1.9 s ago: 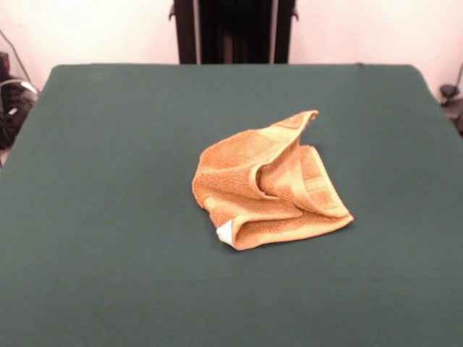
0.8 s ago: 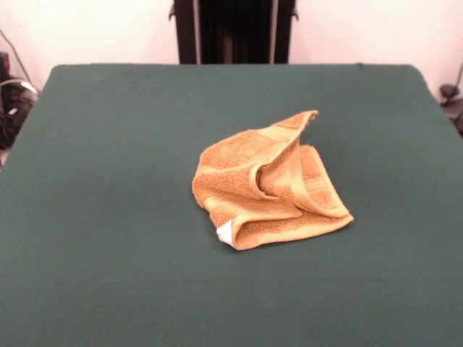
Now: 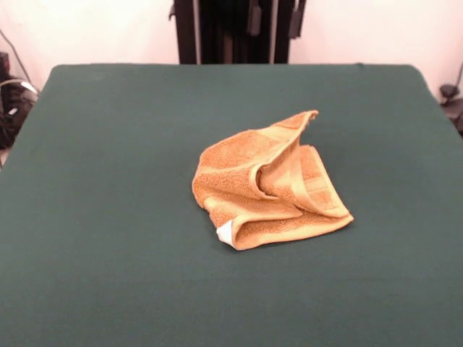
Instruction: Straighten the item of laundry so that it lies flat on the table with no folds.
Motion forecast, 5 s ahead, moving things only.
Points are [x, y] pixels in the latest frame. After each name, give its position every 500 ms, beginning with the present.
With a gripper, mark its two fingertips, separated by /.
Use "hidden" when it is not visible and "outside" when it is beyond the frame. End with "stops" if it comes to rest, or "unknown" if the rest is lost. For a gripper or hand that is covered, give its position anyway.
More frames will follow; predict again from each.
gripper: [292, 40]/[261, 37] [273, 84]/[246, 81] [250, 108]/[224, 105] [292, 143]/[264, 140] [329, 183]/[298, 180] [285, 242]/[253, 237] [271, 255]/[240, 251] [274, 255]/[243, 252] [274, 244]/[243, 241] [289, 197]/[258, 195] [294, 173]/[264, 173]

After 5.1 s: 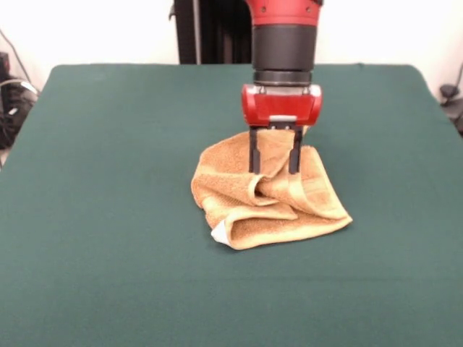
gripper: [292, 174]/[262, 173] [284, 184]/[257, 185] [286, 190]/[259, 191] [286, 190]/[259, 191] [286, 192]/[259, 192] [286, 192]/[259, 193] [285, 193]/[258, 194] stops

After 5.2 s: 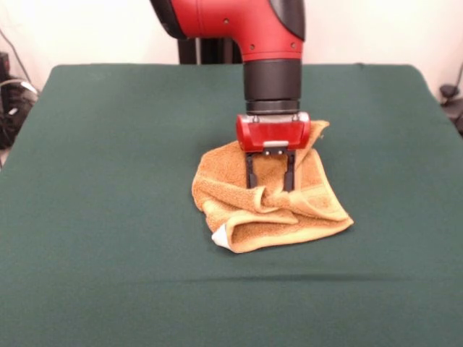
orange towel: [268, 192] [269, 193] [269, 194] [268, 189] [267, 171] [264, 142] [261, 126] [274, 121] [313, 109] [357, 96] [374, 92]
gripper: [285, 197]/[258, 197] [269, 200]/[267, 200] [269, 200]/[267, 200] [268, 196]/[266, 196] [266, 139]/[264, 139] [256, 71]/[254, 71] [256, 54]/[253, 55] [275, 50]/[273, 50] [336, 36]/[333, 37] [387, 15]/[384, 16] outside

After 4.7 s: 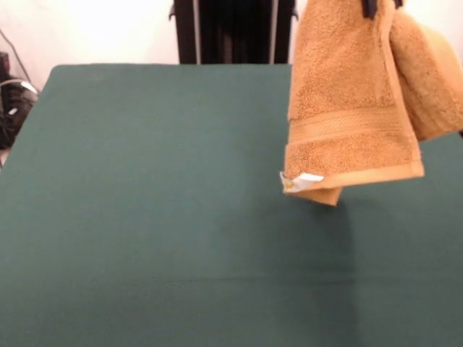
orange towel: [370, 92] [377, 93] [397, 153] [404, 211] [387, 253] [320, 255] [276, 255] [288, 250] [299, 243] [296, 235] [280, 227]
gripper: [393, 9]/[390, 10] outside [445, 43]/[440, 45] [453, 114]/[447, 115] [431, 154]/[425, 155] [364, 169]/[358, 169] [300, 185]/[296, 185] [312, 186]/[309, 186] [326, 178]/[323, 178] [324, 171]/[321, 172] [302, 164]/[299, 165]

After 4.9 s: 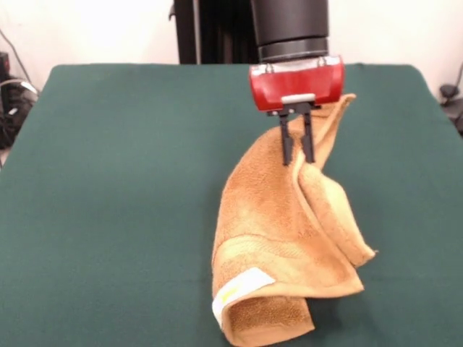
orange towel: [284, 228] [261, 222] [247, 220] [244, 221] [212, 216] [182, 215] [163, 228] [170, 233] stops
gripper: [307, 166]/[304, 166] [264, 159]/[262, 159] [243, 155]/[240, 155] [235, 157]/[233, 158] [213, 145]/[211, 146] [152, 140]/[149, 141] [97, 179]/[95, 180] [128, 193]/[126, 194] [135, 194]/[133, 195] [122, 191]/[120, 192] [126, 190]/[124, 190]

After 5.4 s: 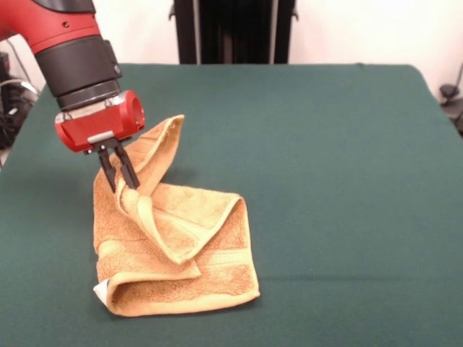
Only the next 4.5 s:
orange towel: [170, 231] [169, 230] [169, 230] [168, 229] [156, 220] [122, 195] [118, 192] [120, 194] stops
gripper: [132, 188]/[129, 189] [127, 186]/[125, 187] [128, 187]/[126, 187] [129, 187]/[127, 187] [112, 171]/[109, 171] [81, 137]/[79, 138] [78, 141]/[76, 141] [89, 148]/[87, 148] stops

